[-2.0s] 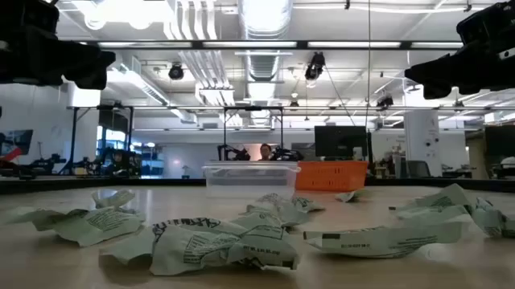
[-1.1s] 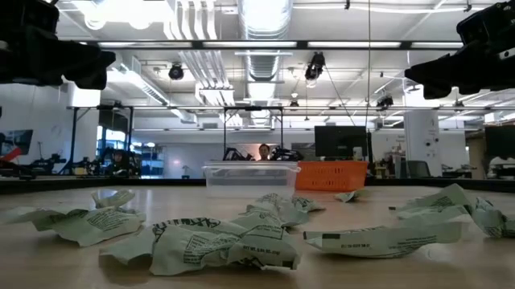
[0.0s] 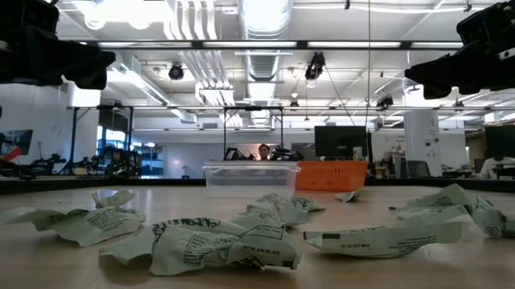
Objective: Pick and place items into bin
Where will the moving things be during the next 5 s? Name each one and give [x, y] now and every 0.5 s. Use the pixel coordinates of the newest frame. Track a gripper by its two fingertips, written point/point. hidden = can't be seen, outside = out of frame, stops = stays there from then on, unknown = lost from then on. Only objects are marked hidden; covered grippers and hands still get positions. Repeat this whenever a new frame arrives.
robot's left gripper: [111, 68]/[100, 65] [111, 68]/[100, 65] [111, 68]/[100, 65] [109, 43]/[96, 37] outside outside [122, 31]/[109, 21] [165, 113]/[157, 113] [155, 156]/[148, 159] [135, 164]/[124, 163] [131, 174]/[121, 175]
robot's right gripper: [409, 73]/[405, 75] [409, 68]/[404, 70] [410, 33]/[406, 36] [409, 42]/[405, 44] [409, 53]/[405, 58] [409, 76]/[405, 80] [403, 71]/[399, 73] [402, 61]/[398, 63] [404, 57]/[398, 61] [411, 52]/[398, 59] [411, 52]/[398, 60]

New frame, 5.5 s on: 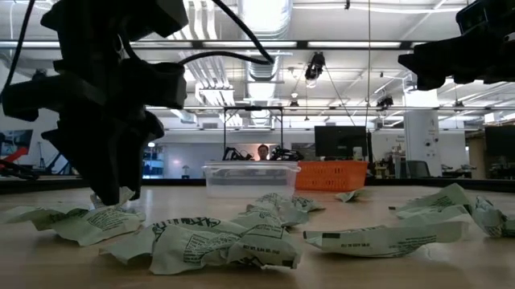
small crumpled paper wrapper: [113, 199] [141, 177] [170, 156] [216, 126] [237, 142] [249, 188] stops
robot's left gripper: [132, 197]/[114, 202] [123, 199]/[113, 200] [132, 189]/[131, 189] [231, 110]/[231, 110] [236, 129]/[236, 129] [230, 132]/[228, 137] [123, 137]/[111, 132] outside outside outside outside
robot's right gripper: [411, 53]/[398, 61] [410, 54]/[398, 61] [410, 54]/[398, 61] [409, 55]/[398, 61] [409, 55]/[398, 61] [409, 55]/[398, 61] [408, 58]/[398, 64] [408, 61]/[398, 67] [407, 64]/[397, 71] stops

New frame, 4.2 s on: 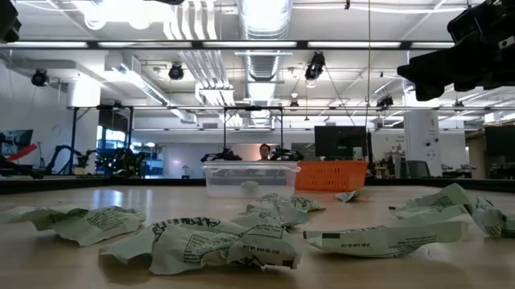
pale green paper wrapper: hidden hidden [8, 198] [55, 192] [93, 174] [223, 110] [239, 143] [254, 176] [261, 189] stops
robot's left gripper: outside outside outside [56, 201]/[52, 203] [103, 172]/[103, 172] [226, 109]/[226, 109] [239, 130]/[239, 130] [241, 129]/[242, 133] [231, 121]/[230, 126] [226, 115]/[224, 119] [215, 94]/[213, 96]
robot's right gripper: [406, 65]/[397, 72] [406, 67]/[397, 74] [406, 68]/[397, 75] [406, 70]/[396, 77] [405, 71]/[396, 77] [405, 70]/[396, 77] [405, 72]/[396, 77] [406, 72]/[397, 77] [425, 101]/[412, 107] [436, 156]/[424, 155] [437, 192]/[425, 187]

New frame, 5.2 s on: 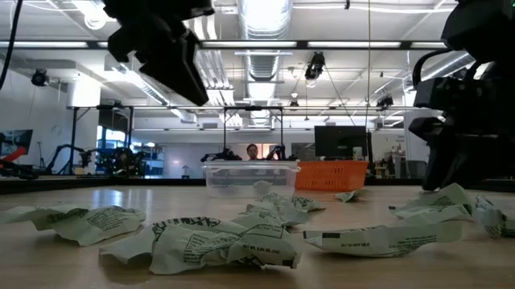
long pale green paper wrapper: [439, 202] [444, 201] [436, 186] [367, 124] [298, 107] [264, 139] [241, 189] stops
twisted pale green paper wrapper: [40, 217] [40, 217] [40, 217] [40, 217] [40, 217] [40, 217] [40, 217] [40, 217] [40, 217] [40, 217] [55, 214]
robot's left gripper: [206, 99]/[203, 102] [201, 100]/[198, 102] [200, 90]/[197, 91] [201, 89]/[199, 91] [179, 91]/[179, 94] [173, 92]/[172, 95] [174, 91]/[173, 94] [159, 110]/[148, 106] [94, 125]/[49, 120] [43, 200]/outside [65, 196]/[7, 221]
robot's right gripper: [440, 196]/[427, 191] [450, 202]/[435, 197] [439, 193]/[439, 193] [355, 109]/[355, 109] [294, 102]/[294, 102] [263, 138]/[263, 138] [262, 137]/[262, 135] [306, 107]/[299, 107] [347, 83]/[337, 86] [350, 86]/[340, 89] [350, 87]/[340, 90]

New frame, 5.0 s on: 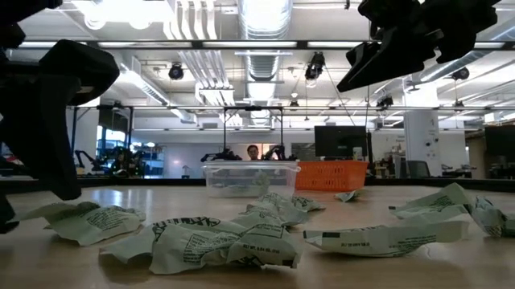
twisted pale green paper wrapper: [55, 214] [82, 210] [100, 208] [113, 212] [113, 197] [194, 136] [228, 137] [234, 173] [234, 181] stops
wide printed paper wrapper: [97, 225] [97, 225] [117, 224] [127, 223] [133, 221] stops
robot's left gripper: [65, 196]/[7, 221] [93, 186]/[40, 210] [129, 202]/[99, 218] [129, 214]/[103, 228] [114, 210]/[112, 211] [209, 117]/[209, 117] [236, 136]/[236, 136] [239, 138]/[240, 141] [231, 133]/[231, 137] [214, 58]/[212, 57] [199, 44]/[197, 45]
robot's right gripper: [350, 87]/[340, 90] [349, 87]/[340, 90] [349, 88]/[341, 91] [350, 89]/[341, 91] [349, 89]/[342, 91] [349, 89]/[342, 91] [354, 88]/[347, 91] [365, 100]/[357, 102] [384, 136]/[373, 135] [376, 145]/[363, 143] [360, 203]/[345, 194]

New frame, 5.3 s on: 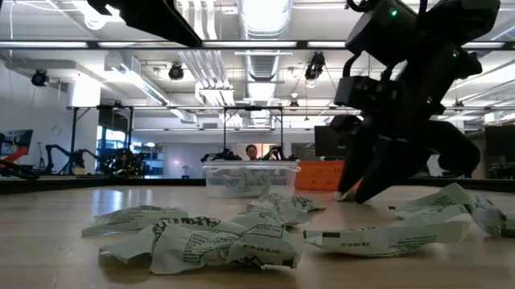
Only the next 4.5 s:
small pale green paper scrap: [348, 196] [351, 195] [354, 194] [305, 112] [282, 117] [270, 135] [271, 157] [276, 186] stops
robot's left gripper: [199, 44]/[197, 44] [200, 44]/[197, 44] [200, 44]/[197, 44] [201, 42]/[199, 42] [200, 46]/[198, 46] [199, 46]/[197, 46] [199, 46]/[197, 46] [191, 59]/[185, 56] [182, 112]/[175, 112] [145, 170]/[129, 170]
robot's right gripper: [356, 203]/[343, 194] [353, 200]/[350, 197] [354, 194]/[354, 194] [301, 106]/[301, 106] [280, 112]/[280, 112] [266, 130]/[266, 130] [267, 138]/[267, 137] [307, 115]/[300, 114] [376, 97]/[363, 101] [376, 97]/[365, 100]

